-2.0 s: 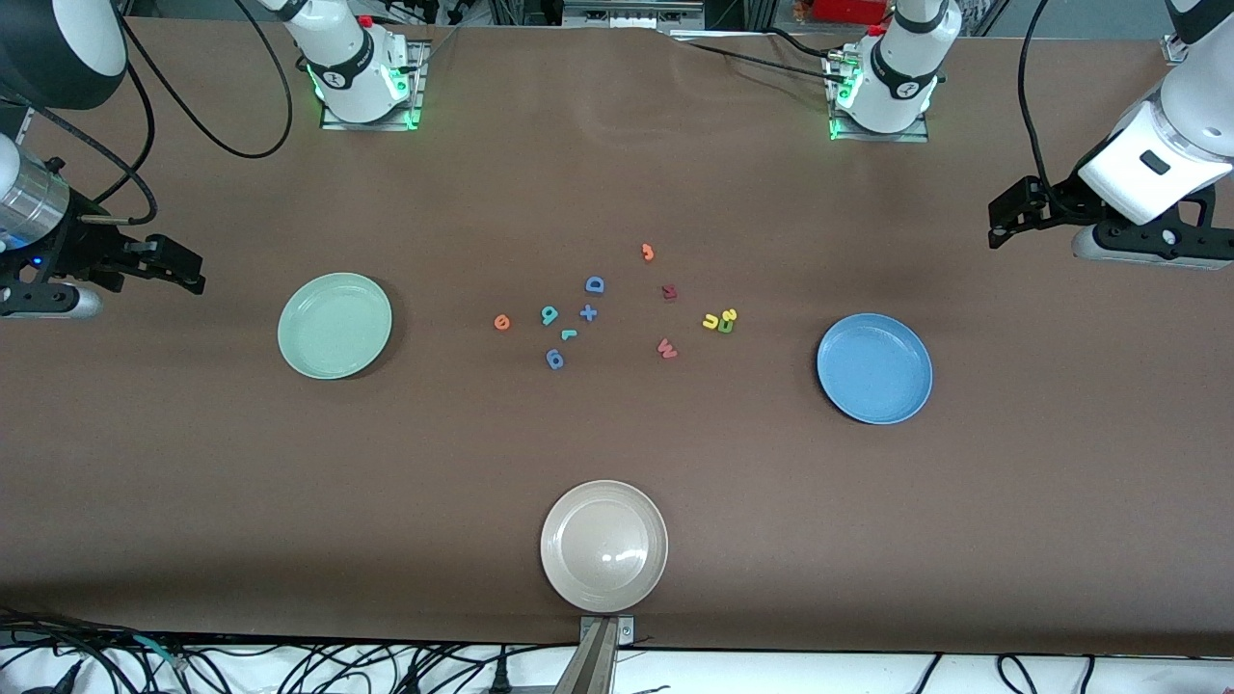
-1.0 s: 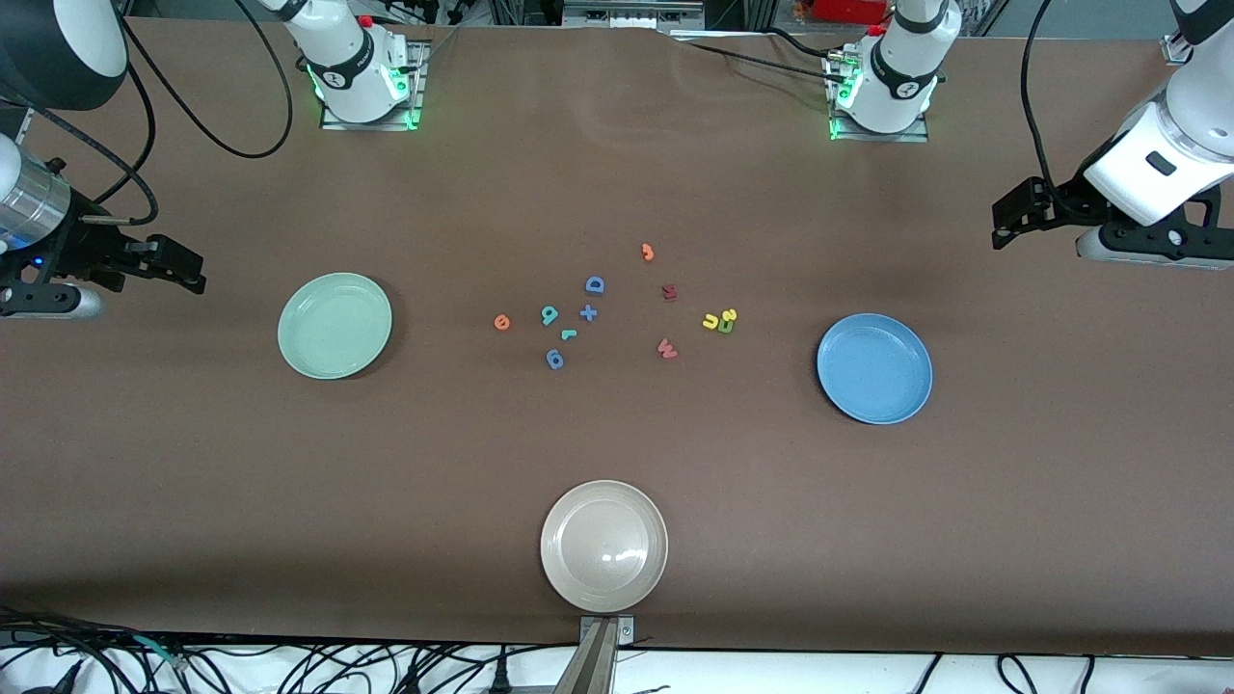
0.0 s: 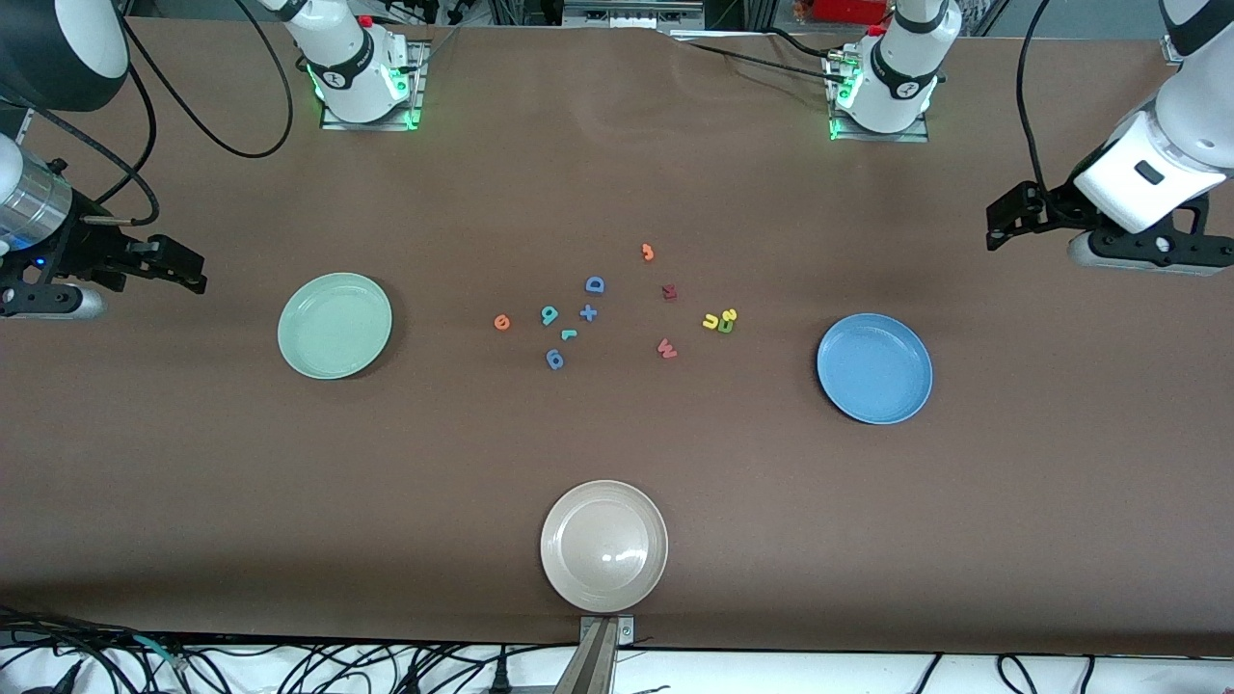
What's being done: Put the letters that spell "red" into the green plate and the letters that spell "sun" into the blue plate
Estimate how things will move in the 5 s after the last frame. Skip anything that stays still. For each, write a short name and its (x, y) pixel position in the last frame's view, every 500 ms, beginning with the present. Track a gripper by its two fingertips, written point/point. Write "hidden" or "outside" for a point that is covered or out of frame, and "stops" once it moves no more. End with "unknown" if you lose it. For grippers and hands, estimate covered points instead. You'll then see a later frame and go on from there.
yellow letter s: (729, 314) (729, 314) (729, 314) (729, 314) (729, 314) hidden hidden hidden hidden hidden (873, 362)
robot's left gripper: (990, 243)/(1066, 249) (908, 245)/(978, 260) (819, 279)/(879, 300) (765, 297)/(815, 320) (733, 308)/(777, 331) (716, 304)/(755, 326) (721, 311)/(740, 321) (724, 312)/(737, 320) (760, 310)/(775, 317) (862, 338)/(877, 346) (882, 349)/(902, 363)

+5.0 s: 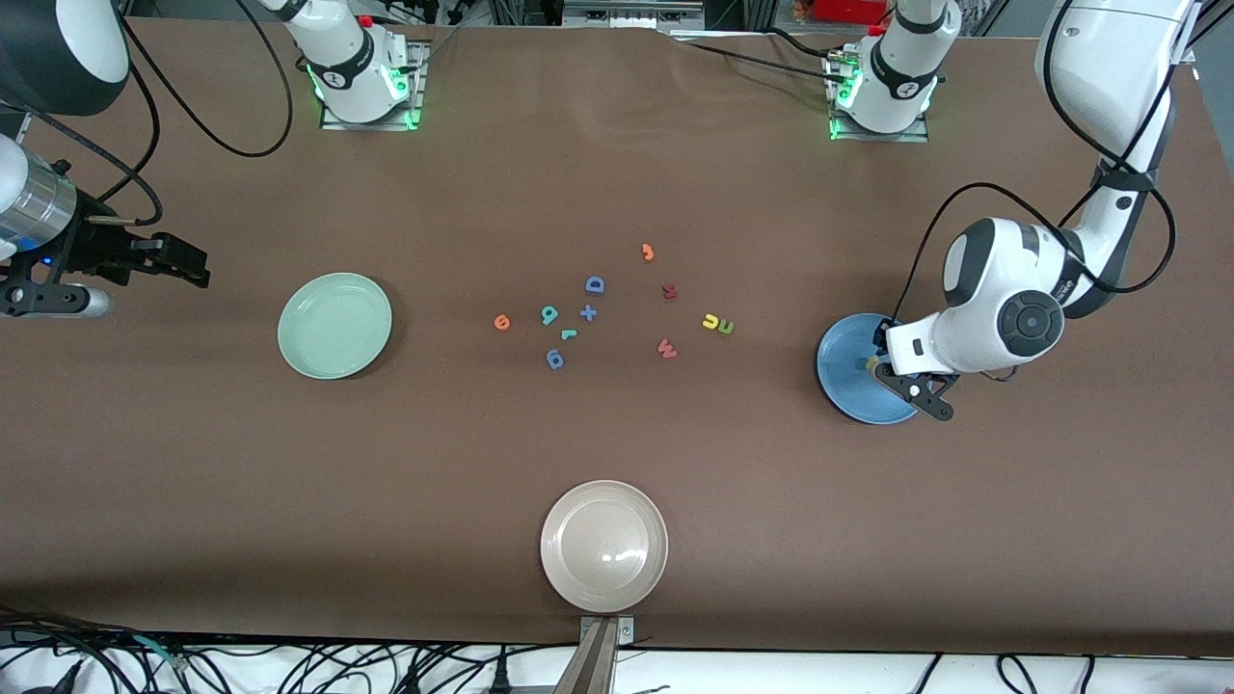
robot's left gripper: (882, 349)/(902, 362) (857, 341)/(900, 371) (790, 331)/(837, 355) (746, 326)/(793, 346) (734, 334)/(783, 331) (750, 344)/(795, 326) (738, 346)/(770, 313) (718, 347)/(740, 312) (721, 341)/(733, 319) (723, 336)/(729, 325) (728, 342)/(734, 331)
robot's right gripper: (132, 279)/(204, 281) (176, 283)/(242, 287) (309, 301)/(370, 316) (444, 314)/(498, 333) (471, 328)/(520, 345) (473, 332)/(520, 347) (476, 334)/(521, 349) (474, 328)/(517, 343) (484, 323)/(523, 337) stops

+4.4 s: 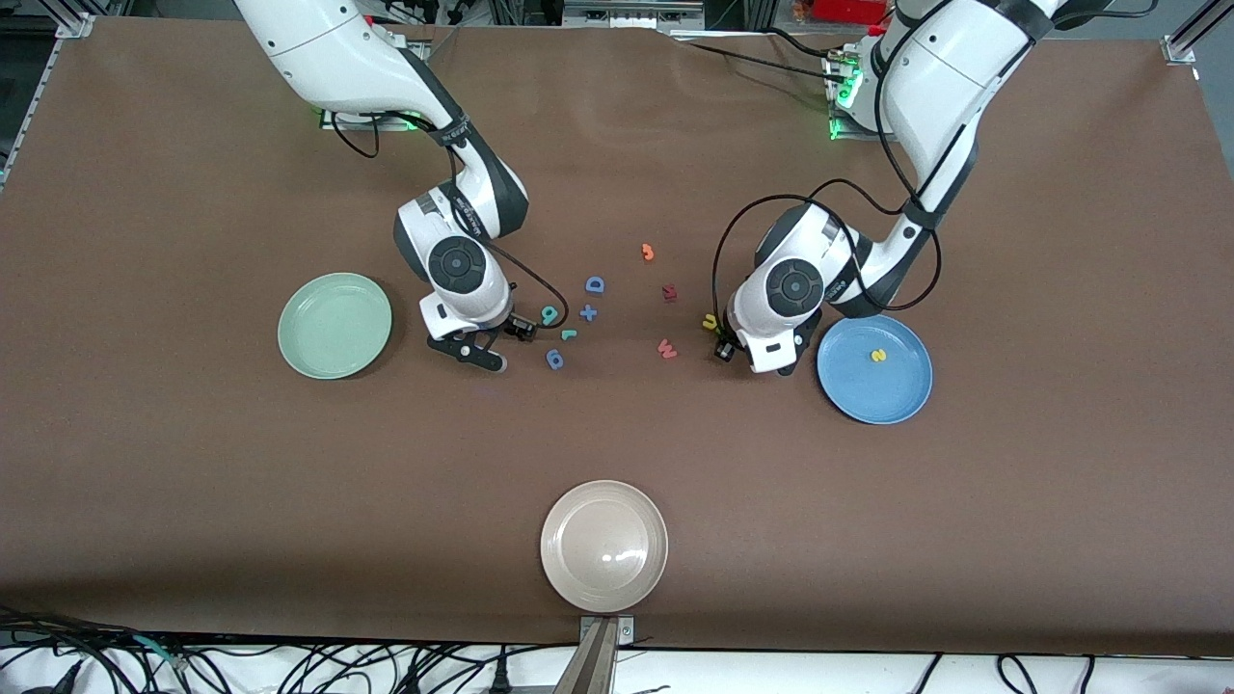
robot's left gripper: (723, 337)/(730, 325) (726, 339)/(732, 328) (759, 347)/(767, 336) (823, 367)/(834, 358) (847, 368)/(860, 360) (831, 375)/(870, 349) (756, 350)/(798, 322) (715, 343)/(744, 305) (706, 340)/(730, 303) (703, 334)/(721, 304) (697, 347)/(712, 315)
robot's right gripper: (485, 322)/(520, 335) (490, 324)/(517, 334) (497, 327)/(510, 332) (493, 324)/(506, 329) (429, 313)/(444, 318) (338, 321)/(354, 324) (344, 319)/(358, 320) (337, 319)/(363, 323) (344, 308)/(387, 318) (426, 297)/(467, 316) (504, 303)/(541, 326)

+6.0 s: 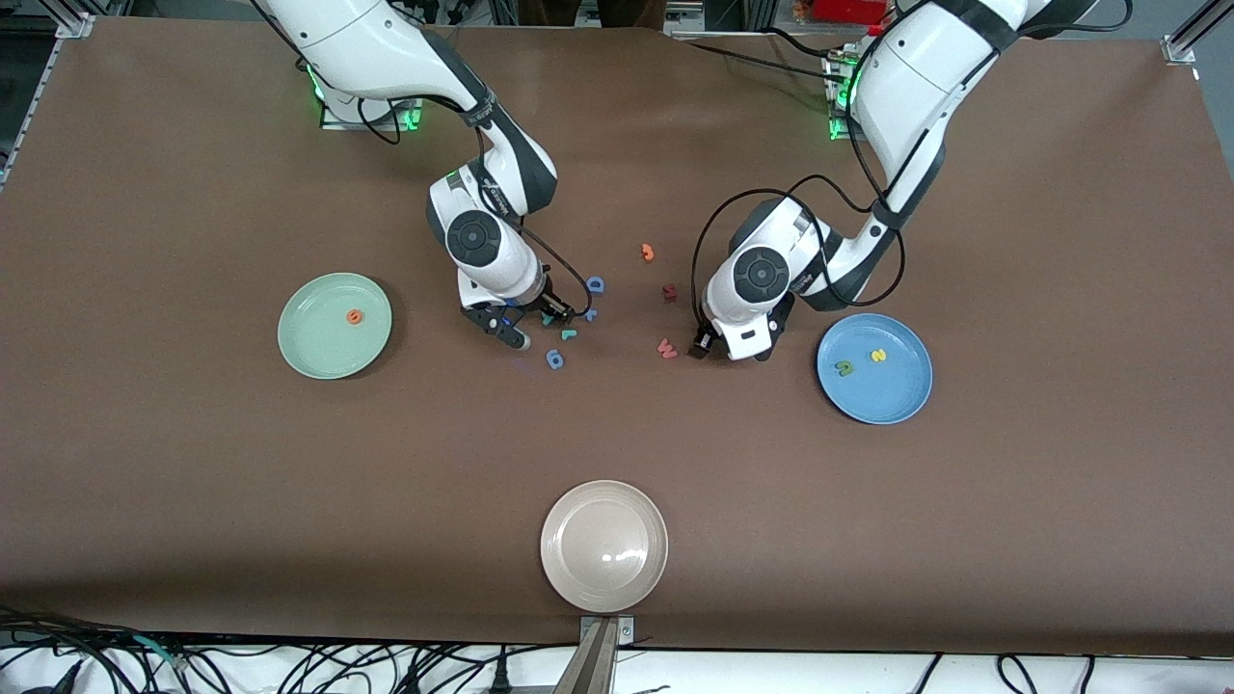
teal letter d: (550, 314) (550, 314) (550, 314) (520, 320) hidden hidden hidden (312, 330) hidden hidden (312, 330)
robot's left gripper: (700, 333)/(712, 309) (705, 325)/(710, 315) (714, 329)/(720, 318) (729, 330)/(736, 317) (713, 328)/(722, 309) (711, 329)/(720, 312) (710, 330)/(719, 313) (711, 328)/(718, 316) (720, 328)/(727, 316) (772, 335)/(782, 325) (835, 336)/(847, 327)
robot's right gripper: (538, 301)/(564, 317) (540, 304)/(558, 315) (544, 307)/(556, 314) (520, 309)/(532, 316) (397, 305)/(412, 310) (304, 312)/(320, 314) (303, 321)/(319, 323) (294, 315)/(339, 322) (357, 312)/(404, 329) (461, 305)/(501, 335) (536, 319)/(569, 351)

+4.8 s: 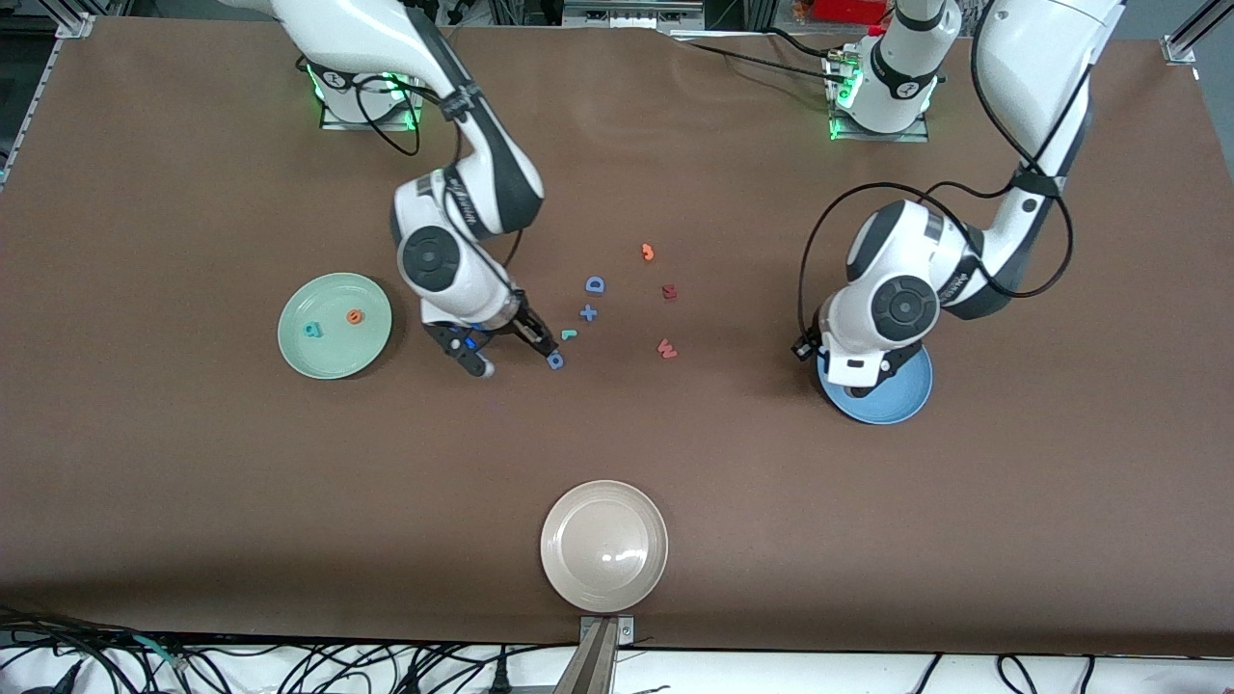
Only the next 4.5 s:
robot's left gripper: (810, 334)/(821, 325) (842, 333)/(854, 325) (848, 339)/(874, 324) (837, 353)/(884, 328) (849, 336)/(911, 321) (917, 302)/(993, 304) (981, 262)/(1059, 275) (963, 240)/(1039, 253) stops
robot's right gripper: (513, 312)/(548, 344) (546, 319)/(578, 350) (558, 313)/(584, 339) (560, 314)/(582, 337) (563, 318)/(579, 334) (562, 319)/(578, 334) (561, 320)/(576, 334) (564, 326)/(569, 330) (545, 322)/(549, 326) (466, 305)/(471, 309)

